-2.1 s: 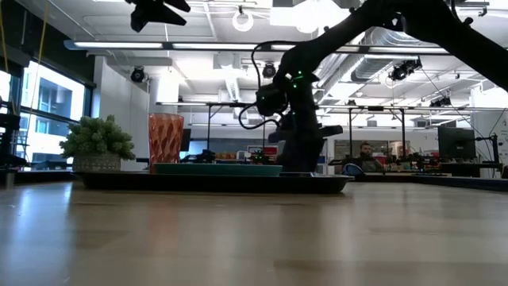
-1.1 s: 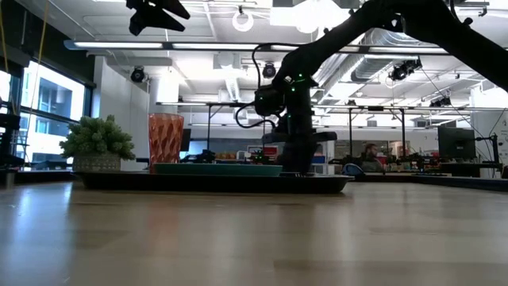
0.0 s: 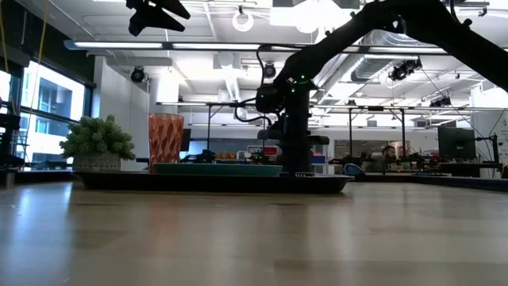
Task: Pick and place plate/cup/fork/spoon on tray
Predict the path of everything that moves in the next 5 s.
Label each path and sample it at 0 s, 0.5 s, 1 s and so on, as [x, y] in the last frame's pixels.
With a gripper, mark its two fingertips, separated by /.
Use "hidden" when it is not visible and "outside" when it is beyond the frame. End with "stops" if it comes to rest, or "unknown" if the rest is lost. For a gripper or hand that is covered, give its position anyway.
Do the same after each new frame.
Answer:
robot's left gripper: [185, 30]/[190, 20] [185, 30]/[190, 20] [185, 30]/[190, 20] [185, 30]/[190, 20] [185, 30]/[190, 20] [185, 31]/[189, 21] [187, 25]/[189, 13] [187, 20]/[189, 8] [186, 20]/[190, 6] [186, 15]/outside [189, 11]/outside
robot's right gripper: [292, 174]/[292, 174] [289, 176]/[289, 176] [294, 177]/[294, 177] [295, 176]/[295, 176] [286, 147]/[286, 147] [288, 110]/[288, 110] [336, 71]/[336, 71] [409, 63]/[414, 64] [485, 52]/outside outside outside

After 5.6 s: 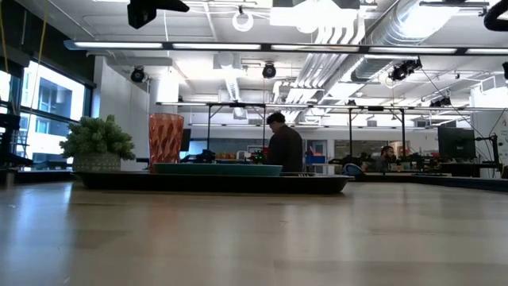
wooden-handled spoon: hidden hidden hidden hidden [444, 130] [344, 112] [284, 110] [280, 101] [287, 115] [291, 144] [293, 166]
robot's left gripper: [189, 10]/outside [189, 10]/outside [189, 10]/outside [189, 10]/outside [189, 10]/outside [193, 11]/outside [195, 23]/[197, 11] [195, 32]/[198, 24] [195, 37]/[198, 30] stops
robot's right gripper: outside outside outside outside [448, 124]/[452, 126] [320, 113]/[323, 114] [282, 113]/[284, 114] [275, 88]/[277, 90] [285, 111]/[287, 112] [291, 144]/[293, 145] [291, 170]/[293, 170]

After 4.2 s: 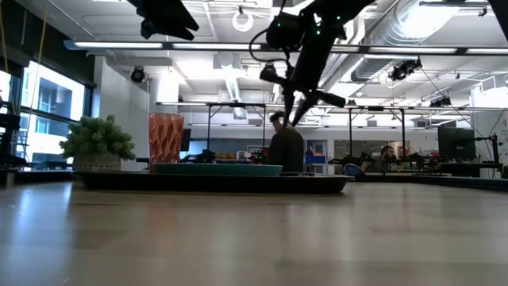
wooden-handled spoon: [289, 127] [293, 155] [293, 172] stops
robot's left gripper: [194, 39]/[198, 31] [194, 39]/[198, 32] [194, 40]/[198, 32] [194, 40]/[198, 32] [194, 40]/[198, 32] [194, 40]/[198, 32] [194, 40]/[198, 32] [194, 40]/[198, 32] [194, 39]/[198, 32] [201, 27]/[206, 20] [200, 27]/[206, 21]
robot's right gripper: [285, 126]/[287, 127] [291, 156]/[293, 156] [292, 176]/[294, 176] [293, 183]/[296, 184] [293, 184]/[297, 185] [287, 184]/[300, 186] [289, 178]/[302, 180] [295, 157]/[306, 159] [317, 130]/[328, 131] [326, 100]/[335, 102] [334, 115]/[343, 118]

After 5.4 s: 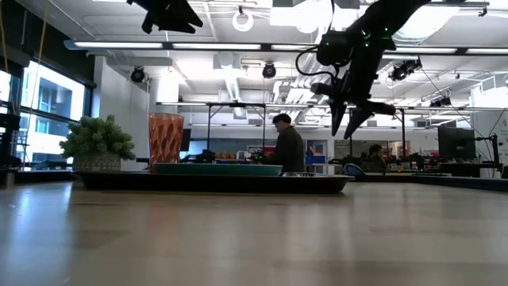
black tray: [213, 182] [213, 182] [213, 182] [213, 182] [214, 182] [218, 182] [227, 182] [236, 182] [246, 182] [256, 183] [262, 183]
teal plate: [217, 170] [217, 170] [217, 170] [217, 170] [218, 170] [223, 170] [229, 170] [236, 170] [244, 170] [252, 171] [257, 171]
orange textured cup: [166, 144] [166, 144] [166, 144] [166, 144] [166, 144] [169, 144] [174, 144] [179, 145] [185, 145] [192, 145] [196, 145]
metal fork: [300, 176] [300, 176] [300, 176] [300, 176] [301, 176] [305, 176] [312, 176] [319, 176] [326, 176] [334, 176] [339, 176]
wooden-handled spoon: [294, 175] [294, 175] [294, 175] [294, 175] [294, 175] [299, 175] [306, 175] [312, 175] [320, 175] [328, 175] [333, 176]
robot's right gripper: [334, 136]/[344, 139] [325, 150]/[335, 153] [325, 166]/[336, 168] [323, 179]/[333, 181] [323, 181]/[334, 182] [326, 181]/[331, 182] [334, 182]/[339, 183] [343, 183]/[348, 183] [355, 179]/[360, 178] stops

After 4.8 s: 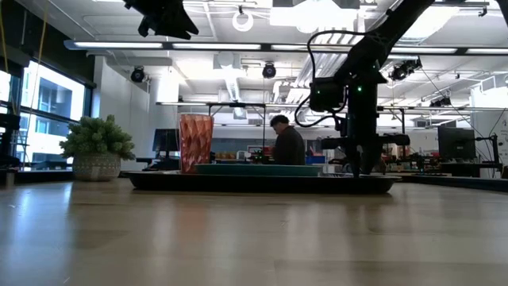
robot's left gripper: [192, 38]/[198, 34] [192, 38]/[198, 34] [192, 38]/[198, 34] [204, 25]/[207, 15] [169, 28]/[171, 16] [132, 38]/[130, 26] [138, 80]/[136, 71] stops
robot's right gripper: [359, 181]/[364, 181] [354, 181]/[364, 181] [350, 172]/[362, 172] [321, 119]/[331, 123] [296, 66]/[303, 73] [286, 44]/[292, 54] [274, 7]/[278, 21] outside outside/[380, 10] [401, 27]/[394, 41] [416, 53]/[406, 68]

